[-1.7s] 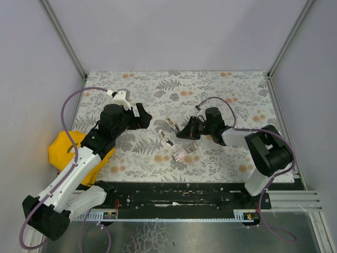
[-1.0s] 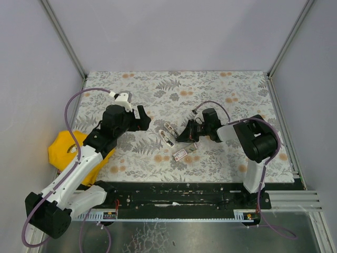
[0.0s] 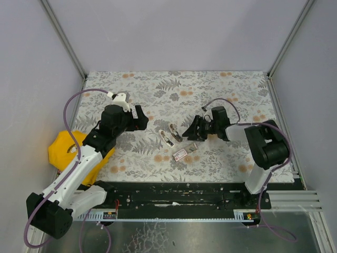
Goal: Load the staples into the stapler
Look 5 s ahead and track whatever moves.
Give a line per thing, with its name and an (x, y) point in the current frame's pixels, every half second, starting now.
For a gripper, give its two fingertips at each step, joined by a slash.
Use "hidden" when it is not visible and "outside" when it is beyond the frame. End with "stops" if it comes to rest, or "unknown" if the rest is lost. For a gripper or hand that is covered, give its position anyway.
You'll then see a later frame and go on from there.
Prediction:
robot's left gripper: (131, 118)/(147, 118) (123, 119)/(140, 117) (119, 119)/(137, 116) (120, 119)/(138, 117) (120, 119)/(138, 117) (120, 119)/(138, 117) (125, 120)/(142, 119) (162, 141)/(173, 144) (170, 135)/(175, 141) (175, 138)/(178, 141) (178, 141)/(181, 144)
robot's right gripper: (183, 135)/(188, 138) (190, 141)/(196, 139) (189, 150)/(195, 145) (188, 151)/(192, 147) (190, 150)/(192, 147) (190, 149)/(192, 147) (188, 143)/(189, 142) (181, 139)/(181, 139) (177, 134)/(177, 133) (175, 138)/(174, 138) (175, 137)/(174, 137)

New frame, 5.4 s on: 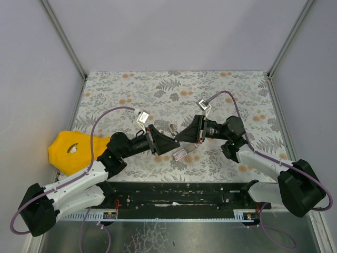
robot's left gripper: (179, 141)/(180, 143) (179, 141)/(180, 142) (178, 142)/(179, 143) (170, 151)/(171, 151) (161, 161)/(164, 161) (151, 149)/(166, 147) (133, 141)/(147, 135) (134, 142)/(147, 136) (137, 140)/(149, 136) (152, 136)/(156, 137) (166, 140)/(166, 141)
robot's right gripper: (175, 138)/(174, 137) (175, 137)/(174, 137) (175, 139)/(175, 137) (177, 139)/(179, 136) (182, 145)/(187, 141) (178, 162)/(185, 157) (163, 159)/(168, 154) (166, 159)/(168, 156) (167, 156)/(168, 154) (163, 131)/(164, 130) (161, 128)/(161, 128)

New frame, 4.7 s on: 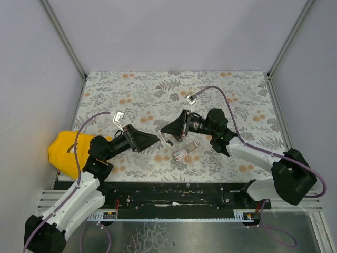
robot's left gripper: (158, 137)/(160, 138) (167, 137)/(167, 138) (166, 134)/(166, 134) (165, 136)/(166, 136) (162, 161)/(164, 161) (163, 163)/(165, 163) (164, 164)/(168, 163) (167, 165)/(174, 165) (135, 128)/(151, 122) (114, 115)/(131, 109) (114, 116)/(129, 109)
robot's right gripper: (161, 130)/(161, 129) (162, 130)/(162, 129) (162, 131)/(162, 131) (165, 132)/(166, 129) (178, 132)/(190, 127) (183, 139)/(196, 134) (183, 141)/(197, 136) (183, 144)/(197, 140) (167, 155)/(178, 149) (164, 162)/(170, 158) (166, 163)/(169, 160)

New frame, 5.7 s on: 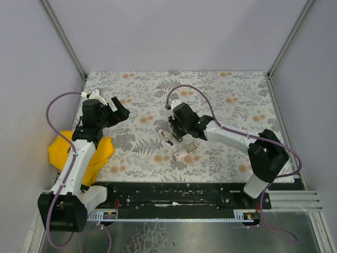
robot's left gripper: (112, 117)/(128, 111) (112, 118)/(128, 111) (112, 118)/(128, 111) (112, 118)/(128, 111) (112, 118)/(128, 112) (113, 119)/(128, 112) (112, 119)/(128, 112) (112, 119)/(128, 112) (112, 119)/(127, 112) (117, 119)/(131, 114) (124, 121)/(139, 117)
robot's right gripper: (175, 132)/(177, 130) (175, 135)/(177, 134) (175, 135)/(176, 134) (175, 135)/(177, 134) (176, 134)/(178, 133) (175, 134)/(177, 133) (175, 134)/(177, 132) (176, 134)/(177, 133) (174, 137)/(179, 131) (184, 127)/(191, 123) (191, 150)/(194, 148)

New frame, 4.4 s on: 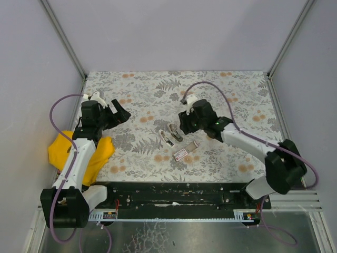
robot's left gripper: (116, 119)/(130, 113) (125, 121)/(139, 117) (124, 121)/(139, 117) (124, 121)/(138, 117) (124, 121)/(138, 117) (123, 121)/(138, 117) (145, 130)/(155, 129) (155, 130)/(164, 129) (147, 139)/(159, 136) (146, 133)/(154, 132) (148, 134)/(154, 134)
robot's right gripper: (180, 128)/(188, 123) (192, 148)/(195, 146) (187, 149)/(189, 148) (186, 148)/(188, 147) (186, 148)/(186, 148) (187, 140)/(187, 140) (178, 138)/(178, 138) (176, 136)/(176, 136) (179, 140)/(185, 138) (179, 136)/(187, 133) (183, 138)/(192, 135)

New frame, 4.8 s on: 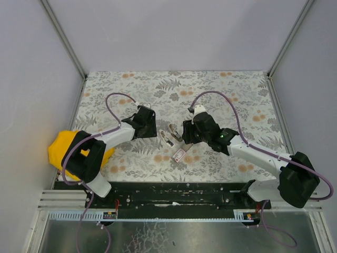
robot's left gripper: (147, 134)/(154, 134) (149, 134)/(154, 133) (150, 133)/(152, 133) (152, 145)/(154, 145) (161, 159)/(166, 158) (162, 162)/(169, 160) (140, 134)/(156, 128) (113, 115)/(129, 107) stops
robot's right gripper: (183, 137)/(192, 134) (184, 138)/(193, 135) (184, 138)/(193, 136) (186, 141)/(195, 138) (188, 144)/(197, 141) (187, 145)/(196, 142) (176, 147)/(183, 144) (163, 157)/(170, 154) (160, 160)/(165, 158) (162, 160)/(164, 158) (163, 158)/(165, 157)

